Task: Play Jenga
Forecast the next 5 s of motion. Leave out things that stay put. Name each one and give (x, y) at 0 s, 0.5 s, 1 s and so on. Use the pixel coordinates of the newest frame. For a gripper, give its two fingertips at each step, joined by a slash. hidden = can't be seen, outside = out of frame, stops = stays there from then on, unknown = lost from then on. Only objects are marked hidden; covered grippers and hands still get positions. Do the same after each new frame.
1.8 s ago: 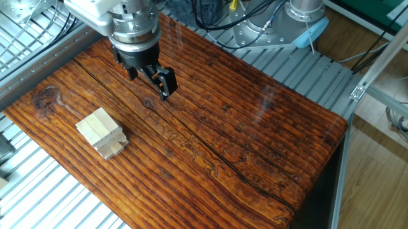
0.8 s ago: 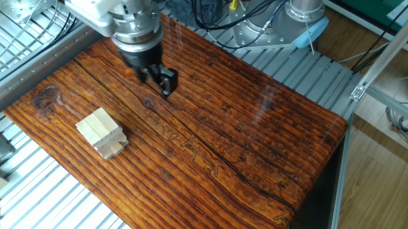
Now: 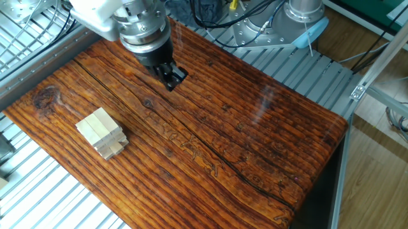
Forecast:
gripper: (171, 85)/(170, 85) (161, 87)/(161, 86) (161, 86)/(161, 86) (164, 95)/(163, 95) (156, 98)/(155, 98) (137, 100)/(135, 100) (128, 119)/(120, 120) (127, 129)/(115, 133) (133, 133)/(119, 142) (133, 137)/(120, 146) (135, 135)/(122, 144)

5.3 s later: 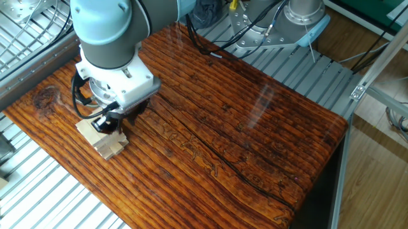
gripper: (131, 122)/(119, 131) (132, 120)/(120, 127) (131, 133)/(119, 140) (131, 139)/(117, 146) (130, 142)/(116, 151) stops

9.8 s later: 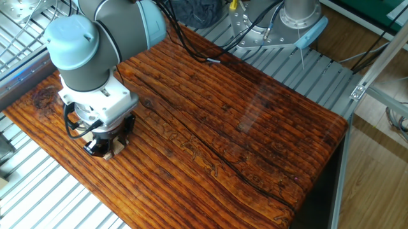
gripper: (124, 143)/(112, 154) (126, 144)/(114, 155) (127, 146)/(114, 157) (128, 149)/(115, 160) (130, 153)/(118, 162) (127, 159)/(124, 161) (124, 163)/(123, 163) (123, 166)/(123, 166) (123, 166)/(123, 166) (122, 165)/(122, 166) (119, 163)/(119, 163)

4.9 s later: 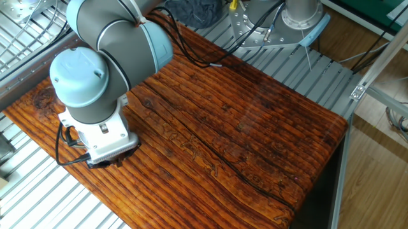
gripper: (120, 164)/(119, 164) (119, 164)/(118, 164) (117, 165)/(116, 166) (114, 167)/(114, 167) (115, 170)/(114, 170) (119, 173)/(114, 176) (126, 171)/(119, 176) (132, 169)/(120, 177) (134, 166)/(123, 176) (137, 160)/(125, 170) (135, 157)/(123, 167)

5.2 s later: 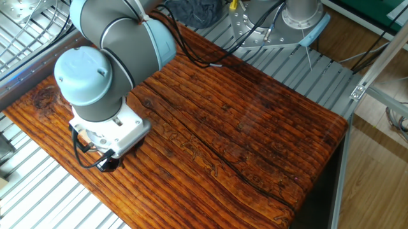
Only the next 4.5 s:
gripper: (134, 155)/(122, 166) (135, 151)/(124, 162) (136, 146)/(125, 157) (134, 148)/(122, 160) (133, 147)/(120, 161) (132, 145)/(119, 159) (131, 144)/(118, 158) stops

